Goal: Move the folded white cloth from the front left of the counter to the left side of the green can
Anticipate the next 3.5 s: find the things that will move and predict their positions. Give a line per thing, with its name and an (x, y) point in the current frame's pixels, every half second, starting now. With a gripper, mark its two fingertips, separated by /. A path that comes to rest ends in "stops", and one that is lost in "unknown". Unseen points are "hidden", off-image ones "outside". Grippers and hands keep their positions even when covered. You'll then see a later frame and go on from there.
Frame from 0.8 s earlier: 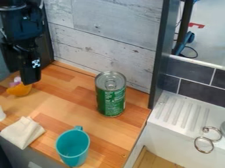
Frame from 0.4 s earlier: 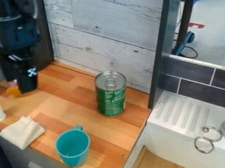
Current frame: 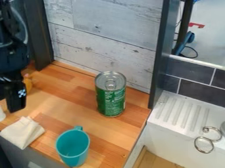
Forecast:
folded white cloth: (23, 132) (23, 132) (23, 133) (36, 124) (54, 111) (74, 95) (74, 90) (74, 90)
black robot gripper: (17, 110)/(0, 99) (19, 129)/(1, 118) (20, 140)/(2, 128) (34, 131)/(19, 120) (54, 118)/(40, 109) (74, 100)/(60, 94) (72, 86)/(55, 81) (60, 73)/(42, 69)

